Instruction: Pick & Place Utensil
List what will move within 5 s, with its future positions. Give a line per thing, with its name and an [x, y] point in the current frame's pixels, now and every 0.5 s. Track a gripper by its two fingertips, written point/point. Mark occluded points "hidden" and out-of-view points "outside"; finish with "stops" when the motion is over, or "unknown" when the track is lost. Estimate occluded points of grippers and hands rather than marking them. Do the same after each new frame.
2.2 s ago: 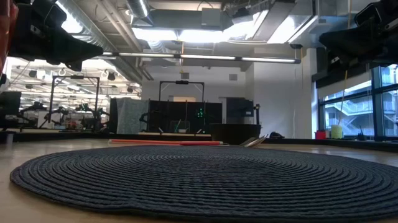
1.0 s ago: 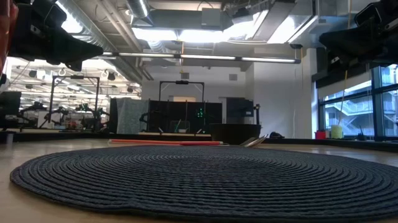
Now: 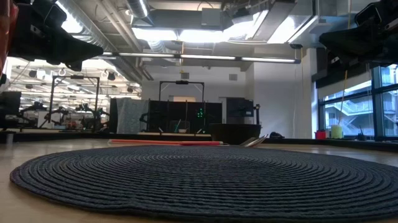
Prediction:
robot's left gripper: [103, 50]/[103, 50] [103, 50]/[103, 50] [103, 50]/[103, 50] [103, 50]/[103, 50] [104, 42]/[104, 42] [105, 30]/[105, 30] [106, 36]/[106, 36] stops
robot's right gripper: [325, 32]/[323, 34] [325, 32]/[323, 34] [325, 32]/[323, 34] [325, 32]/[323, 34] [325, 32]/[323, 34] [321, 30]/[319, 31] [291, 37]/[291, 38] [253, 80]/[253, 80] [253, 104]/[252, 104] [256, 115]/[248, 113] [256, 129]/[249, 127]

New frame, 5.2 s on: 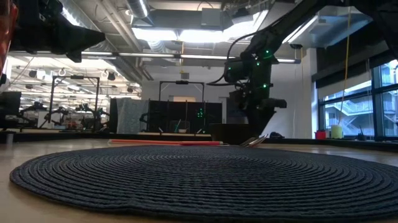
black bowl: [235, 134] [234, 107] [233, 81] [223, 61] [213, 95] [215, 121] [220, 128] [220, 129] [226, 128] [232, 126] [223, 131]
robot's right gripper: [255, 130]/[250, 128] [255, 125]/[255, 125] [241, 70]/[241, 70] [243, 39]/[243, 39] [241, 99]/[240, 99] [260, 111]/[260, 111] [266, 124]/[265, 123] [269, 125]/[267, 125] [270, 125]/[267, 124] [286, 108]/[258, 106] outside

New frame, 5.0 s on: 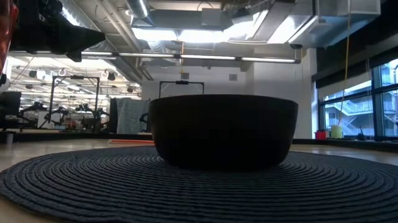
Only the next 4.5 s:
robot's left gripper: [106, 36]/[106, 36] [106, 36]/[106, 36] [106, 36]/[106, 36] [106, 35]/[105, 35] [105, 31]/[105, 31] [106, 30]/[106, 30] [108, 15]/[108, 15] [121, 25]/[121, 24] outside outside
robot's right gripper: outside outside outside [339, 10]/[338, 10] [338, 15]/[337, 15] [342, 12]/[342, 13] [341, 7]/[339, 8] [333, 10]/[332, 10] [332, 13]/[330, 14] [332, 14]/[330, 15]

